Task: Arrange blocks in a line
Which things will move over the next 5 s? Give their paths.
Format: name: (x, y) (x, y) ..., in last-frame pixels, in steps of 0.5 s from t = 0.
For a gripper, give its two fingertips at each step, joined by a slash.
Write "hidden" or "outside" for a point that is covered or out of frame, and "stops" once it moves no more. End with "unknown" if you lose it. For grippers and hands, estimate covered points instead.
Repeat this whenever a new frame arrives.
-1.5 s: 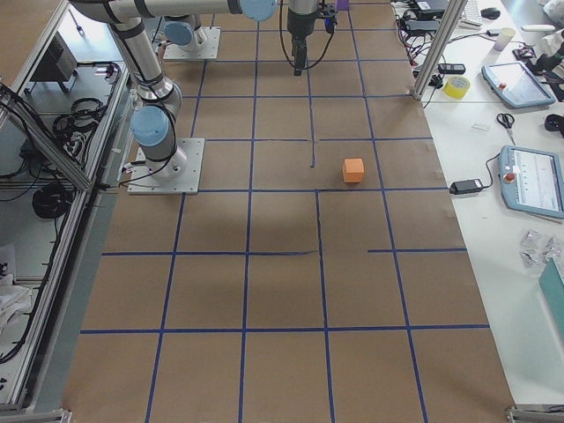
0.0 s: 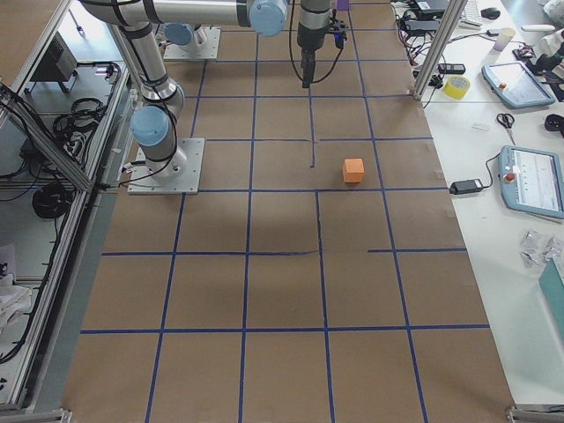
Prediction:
orange cube: (353, 170) (353, 170) (353, 170) (353, 170) (353, 170) (354, 168) (358, 162) (356, 144) (346, 109) (338, 81) (336, 81)
robot's right gripper: (304, 68)/(306, 87) (309, 80)/(311, 98) (331, 104)/(335, 123) (351, 134)/(356, 153) (357, 152)/(361, 170) (356, 161)/(360, 179) (356, 166)/(359, 180) (363, 138)/(365, 149) (351, 94)/(353, 104) (339, 77)/(342, 86) (334, 73)/(337, 82)

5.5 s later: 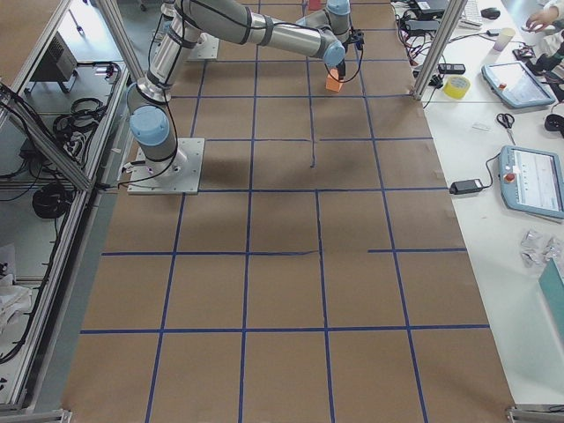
orange cube: (335, 80) (335, 80) (335, 80) (335, 80) (335, 80) (335, 80) (335, 80) (336, 70) (340, 45) (343, 20) hidden
robot's left gripper: outside outside outside/(316, 2) (330, 26)/(329, 38) (333, 55)/(329, 67) (335, 67)/(330, 80) (337, 74)/(331, 86) (336, 78)/(332, 87) (343, 60)/(341, 68) (342, 23)/(344, 30) (330, 2)/(333, 7)
robot's right gripper: (336, 65)/(340, 80) (328, 58)/(331, 72) (318, 47)/(321, 61) (313, 48)/(316, 62) (312, 45)/(316, 60) (316, 55)/(320, 72) (316, 52)/(321, 69) (306, 51)/(309, 68) (297, 54)/(300, 72) stops

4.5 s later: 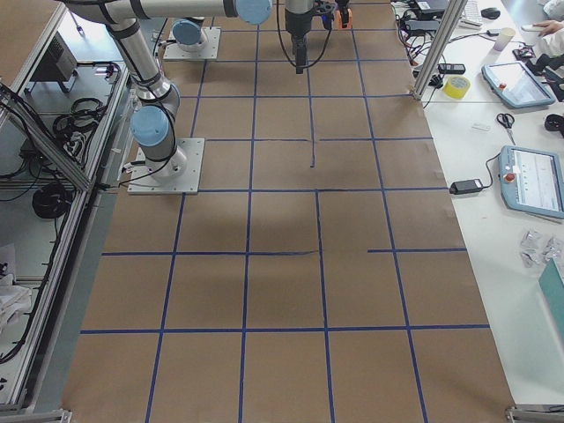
robot's left gripper: (342, 21)/(344, 28) (329, 1)/(332, 6) outside outside outside outside/(329, 3) (326, 3)/(328, 9) stops

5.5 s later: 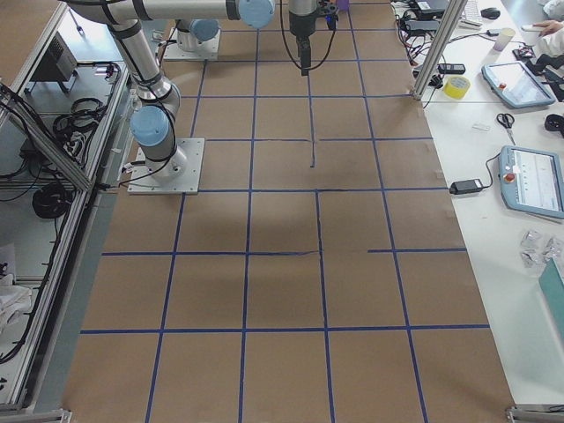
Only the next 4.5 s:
robot's left gripper: (325, 5)/(325, 10) (325, 5)/(326, 11) outside/(328, 5) outside outside outside outside outside outside outside

